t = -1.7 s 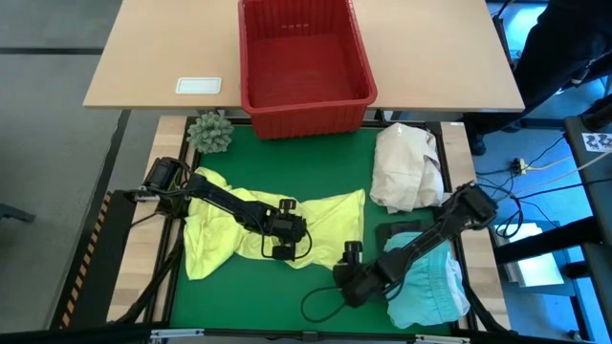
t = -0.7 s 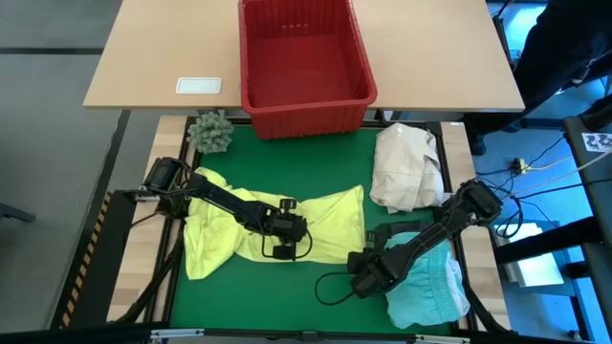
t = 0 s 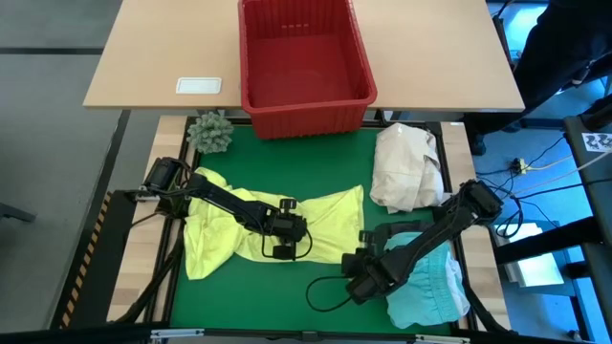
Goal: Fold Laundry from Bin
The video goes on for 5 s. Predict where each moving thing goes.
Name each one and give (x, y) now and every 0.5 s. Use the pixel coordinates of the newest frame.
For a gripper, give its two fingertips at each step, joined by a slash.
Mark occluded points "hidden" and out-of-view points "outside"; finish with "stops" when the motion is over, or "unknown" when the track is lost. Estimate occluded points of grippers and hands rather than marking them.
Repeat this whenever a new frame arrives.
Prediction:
robot's left gripper: (298, 228)/(297, 234) (298, 228)/(297, 234) (298, 228)/(297, 234) (298, 228)/(298, 234) (298, 228)/(297, 234) (299, 227)/(299, 233) (307, 222)/(306, 229) (286, 219)/(286, 226) (254, 229)/(255, 235) (252, 242)/(252, 249) (246, 241)/(246, 248)
robot's right gripper: (354, 260)/(355, 256) (356, 267)/(358, 255) (361, 257)/(361, 256) (373, 228)/(373, 228) (372, 245)/(372, 245) (374, 260)/(374, 255) (364, 219)/(365, 213) (349, 207)/(349, 207) (356, 207)/(356, 207) (369, 187)/(370, 187) (359, 181)/(359, 181)

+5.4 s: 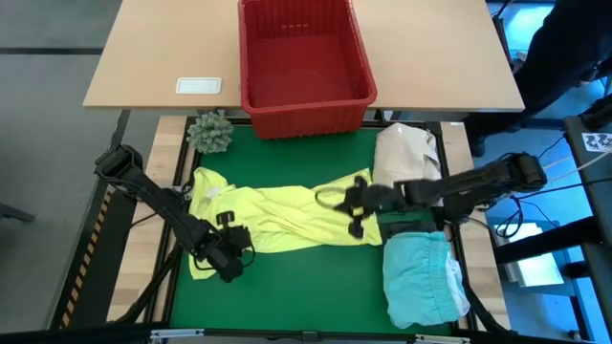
robot's left gripper: (244, 241)/(245, 248) (242, 236)/(243, 243) (246, 230)/(247, 237) (249, 224)/(253, 238) (254, 220)/(258, 235) (253, 218)/(258, 232) (249, 218)/(254, 229) (261, 234)/(261, 235) (250, 252)/(250, 253) (252, 245)/(251, 253) (236, 207)/(236, 212)
robot's right gripper: (334, 207)/(334, 207) (328, 237)/(328, 237) (320, 241)/(320, 234) (321, 240)/(322, 231) (323, 244)/(324, 235) (328, 244)/(329, 234) (330, 237)/(331, 235) (336, 237)/(336, 236) (339, 250)/(339, 249) (340, 255)/(339, 245) (346, 234)/(348, 228)

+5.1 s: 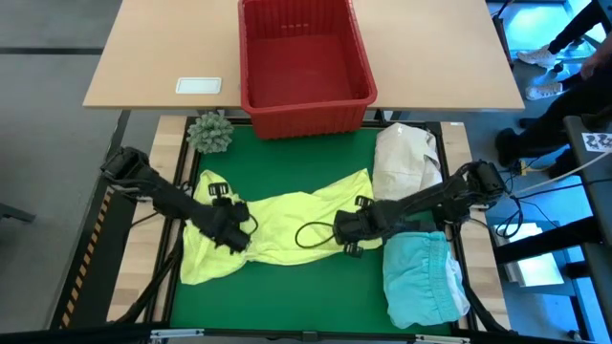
yellow T-shirt: (274, 227) (276, 228) (282, 234) (285, 236) (287, 235) (293, 232) (302, 228) (307, 226) stops
robot's left gripper: (230, 205)/(230, 208) (214, 228)/(214, 229) (232, 270)/(232, 271) (229, 246)/(229, 246) (205, 242)/(205, 242) (232, 279)/(232, 279) (242, 268)/(242, 268) (261, 263)/(261, 263) (264, 258)/(264, 258) (264, 258)/(264, 258) (270, 270)/(270, 270)
robot's right gripper: (350, 229)/(350, 228) (356, 211)/(357, 210) (350, 176)/(350, 176) (337, 186)/(337, 186) (333, 232)/(333, 232) (331, 189)/(331, 189) (328, 193)/(328, 193) (319, 218)/(319, 218) (317, 216)/(317, 216) (315, 216)/(315, 215) (307, 224)/(307, 224)

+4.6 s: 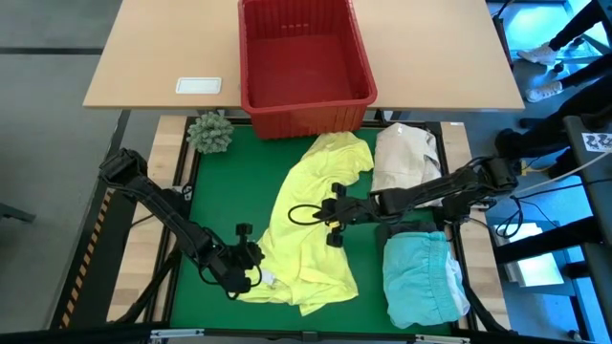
yellow T-shirt: (307, 226) (307, 226) (307, 226) (306, 226) (306, 226) (306, 226) (306, 226) (306, 226) (301, 222) (296, 219) (296, 217)
robot's left gripper: (264, 258)/(264, 258) (269, 272)/(269, 272) (259, 290)/(259, 290) (267, 260)/(267, 260) (277, 244)/(277, 244) (273, 241)/(273, 241) (282, 239)/(282, 239) (280, 235)/(280, 235) (263, 220)/(263, 220) (267, 222)/(267, 222) (278, 226)/(278, 226)
robot's right gripper: (314, 216)/(314, 216) (308, 224)/(308, 224) (312, 255)/(312, 255) (321, 269)/(320, 263) (329, 288)/(327, 276) (336, 292)/(335, 282) (324, 288)/(324, 278) (319, 279)/(319, 276) (330, 266)/(330, 265) (296, 279)/(296, 271) (288, 286)/(288, 270)

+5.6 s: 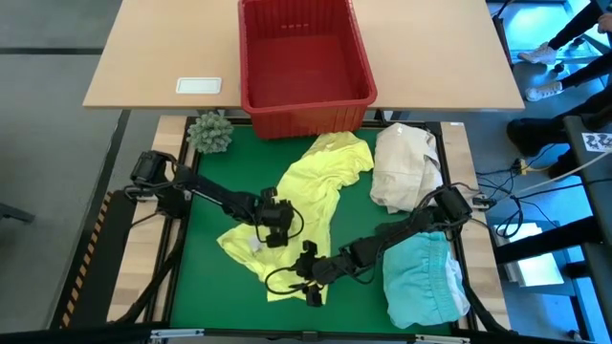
robot's left gripper: (286, 217)/(286, 218) (286, 210)/(286, 211) (281, 210)/(281, 210) (253, 223)/(253, 223) (250, 236)/(250, 236) stops
robot's right gripper: (288, 286)/(288, 270) (295, 284)/(296, 269) (309, 267)/(310, 260) (318, 268)/(319, 266) (312, 273)/(312, 266) (293, 268)/(293, 260) (331, 255)/(331, 253) (346, 254)/(346, 252) (331, 248)/(331, 246) (363, 233)/(364, 232) (362, 241)/(367, 231)

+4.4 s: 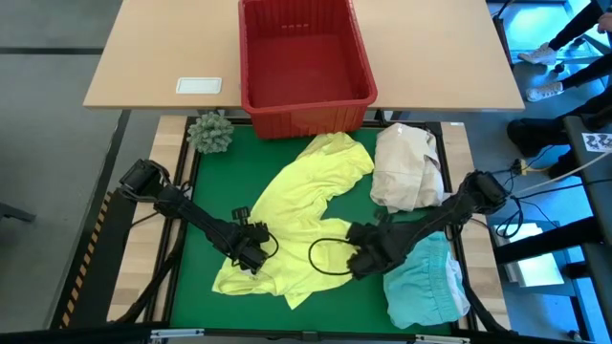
robot's left gripper: (252, 237)/(252, 237) (252, 237)/(252, 237) (250, 236)/(250, 236) (237, 226)/(237, 226) (237, 226)/(237, 226) (243, 224)/(243, 225) (253, 216)/(253, 216) stops
robot's right gripper: (361, 232)/(362, 231) (366, 238)/(370, 230) (331, 265)/(333, 253) (338, 269)/(340, 258) (325, 271)/(326, 259) (295, 294)/(292, 283) (279, 306)/(275, 295) (274, 293)/(271, 282) (275, 298)/(272, 287) (283, 291)/(283, 290) (324, 298)/(324, 298)

